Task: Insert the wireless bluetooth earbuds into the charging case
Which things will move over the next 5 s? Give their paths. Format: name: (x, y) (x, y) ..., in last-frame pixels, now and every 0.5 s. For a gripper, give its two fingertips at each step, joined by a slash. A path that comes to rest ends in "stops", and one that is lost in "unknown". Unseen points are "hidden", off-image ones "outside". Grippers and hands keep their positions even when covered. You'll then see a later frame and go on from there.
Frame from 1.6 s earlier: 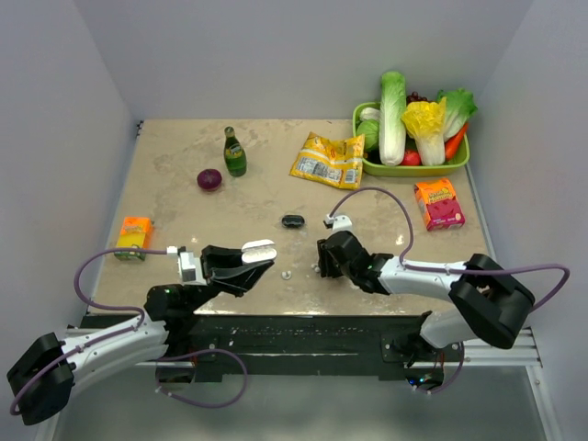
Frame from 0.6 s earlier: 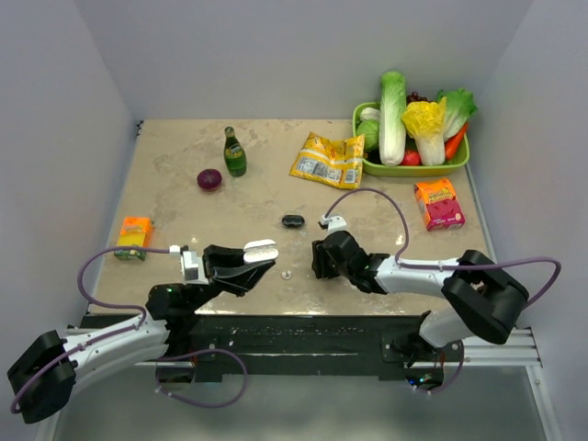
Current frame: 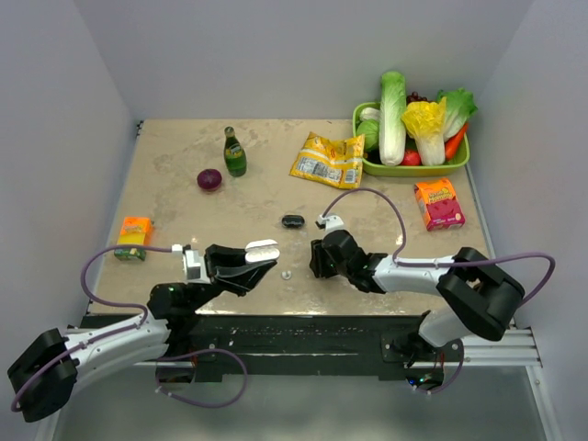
white charging case: (263, 252) (264, 252) (265, 252) (266, 252) (266, 253) (266, 253) (268, 253) (274, 259) (292, 286) (296, 289) (299, 289)
white earbud: hidden hidden (316, 268) hidden hidden hidden hidden (325, 241) (319, 268) hidden hidden
robot's left gripper: (272, 250)/(275, 259) (274, 250)/(278, 260) (275, 251)/(278, 260) (275, 251)/(278, 261) (276, 251)/(278, 261) (276, 252)/(279, 261) (276, 252)/(278, 261) (283, 256)/(285, 265) (298, 289)/(298, 298) (308, 294)/(306, 303) (308, 295)/(307, 303)
robot's right gripper: (310, 265)/(319, 262) (310, 267)/(324, 262) (318, 266)/(331, 263) (315, 265)/(328, 261) (312, 266)/(322, 262) (311, 266)/(315, 265) (315, 263)/(316, 263) (330, 236)/(330, 235) (320, 267)/(320, 266) (310, 285)/(310, 285) (299, 288)/(299, 287)

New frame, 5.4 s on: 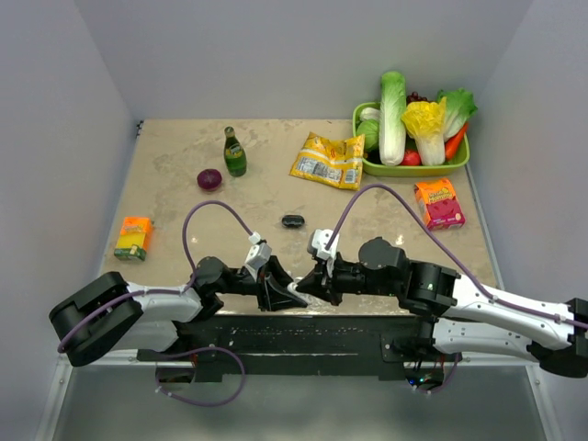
white charging case: (300, 289) (300, 289) (299, 287) (299, 287) (299, 287) (299, 287) (300, 286) (300, 285) (290, 281) (266, 269) (264, 265)
white earbud: hidden hidden hidden hidden hidden hidden hidden hidden (284, 280) (257, 271) (256, 268)
robot's left gripper: (308, 295)/(307, 303) (308, 295)/(307, 303) (308, 293)/(307, 302) (308, 292)/(307, 300) (308, 292)/(306, 300) (308, 292)/(307, 300) (308, 290)/(307, 298) (308, 290)/(308, 298) (301, 287)/(301, 295) (273, 265)/(274, 276) (275, 262)/(277, 273)
robot's right gripper: (296, 286)/(297, 286) (295, 285)/(295, 285) (295, 284)/(295, 284) (297, 283)/(297, 282) (295, 282)/(295, 282) (294, 283)/(295, 282) (293, 288)/(297, 280) (292, 287)/(298, 274) (325, 248)/(338, 238) (305, 277)/(311, 272) (289, 289)/(295, 283)

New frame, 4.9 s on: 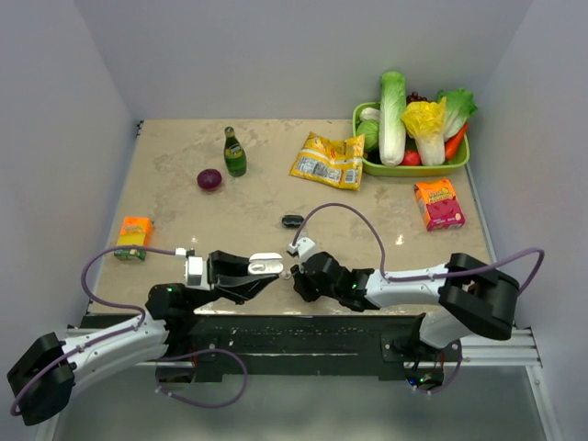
white earbud: (286, 275) hidden hidden hidden hidden hidden hidden (297, 248) stops
robot's right gripper: (294, 287)/(298, 284) (284, 282)/(290, 276) (283, 281)/(286, 278) (284, 279)/(291, 273) (280, 275)/(287, 270) (279, 272)/(285, 268) (279, 268)/(284, 264) (297, 245)/(299, 244) (318, 246)/(321, 246) (308, 243)/(316, 241) (302, 239)/(310, 237)

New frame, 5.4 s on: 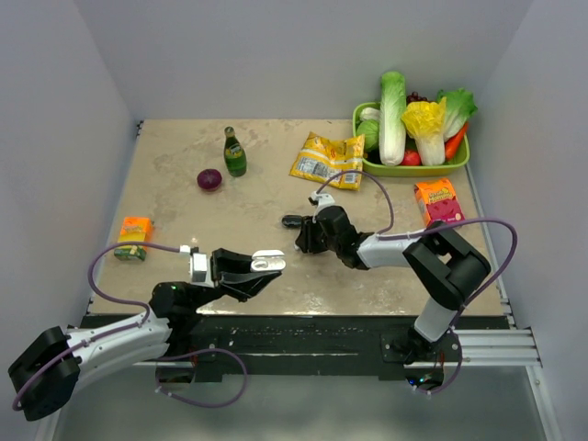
robot's right gripper: (296, 242)/(305, 240) (295, 248)/(304, 246) (306, 240)/(309, 239) (308, 242)/(309, 242) (303, 247)/(304, 247) (299, 252)/(299, 252) (296, 250)/(302, 247) (282, 267)/(289, 260) (283, 266)/(291, 259) (283, 262)/(291, 255) (285, 255)/(292, 250)

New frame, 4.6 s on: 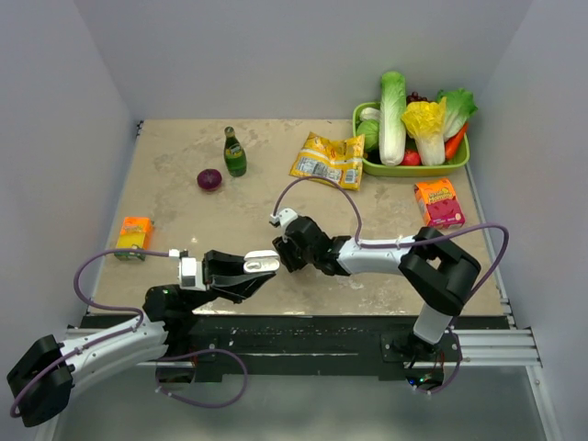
white charging case: (262, 262) (261, 262) (261, 262) (261, 262) (272, 262) (286, 271) (294, 278) (298, 279) stops
white earbud: (254, 266) (253, 266) (253, 266) (253, 266) (265, 265) (278, 273) (286, 279) (291, 279) stops
white earbud: hidden hidden hidden hidden (324, 223) (319, 254) (315, 277) (311, 282) stops
robot's left gripper: (273, 260)/(274, 271) (272, 260)/(274, 270) (272, 259)/(274, 270) (272, 259)/(274, 270) (277, 259)/(279, 270) (295, 279)/(296, 288) (307, 278)/(307, 287) stops
robot's right gripper: (283, 260)/(291, 253) (287, 253)/(293, 249) (291, 246)/(295, 243) (297, 241)/(298, 241) (322, 216)/(322, 216) (317, 265)/(317, 264) (314, 279)/(314, 278) (313, 282)/(313, 281) (309, 284)/(309, 283) (309, 287)/(312, 275) (327, 244)/(327, 243)

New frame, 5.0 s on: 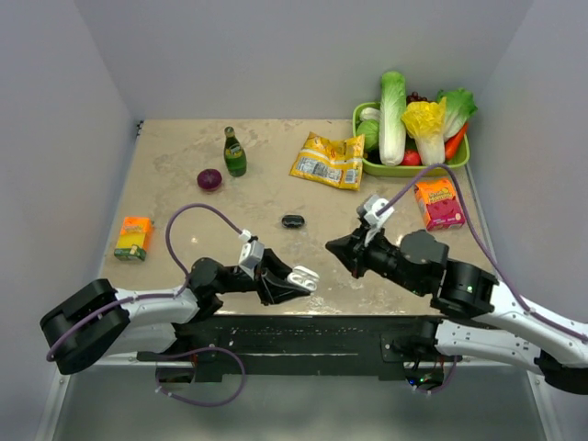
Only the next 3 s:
white charging case: (303, 279) (303, 279) (301, 277) (295, 260) (281, 236) (280, 233) (277, 232)
robot's left gripper: (310, 282)/(309, 291) (310, 281)/(309, 290) (309, 280)/(309, 289) (301, 253)/(305, 259) (281, 241)/(288, 241) (274, 237)/(292, 237) (240, 237)/(265, 230)
robot's right gripper: (325, 244)/(325, 243) (307, 256)/(308, 255) (301, 267)/(301, 266) (323, 248)/(333, 241) (315, 264)/(326, 258) (316, 263)/(328, 256) (316, 257)/(330, 249)

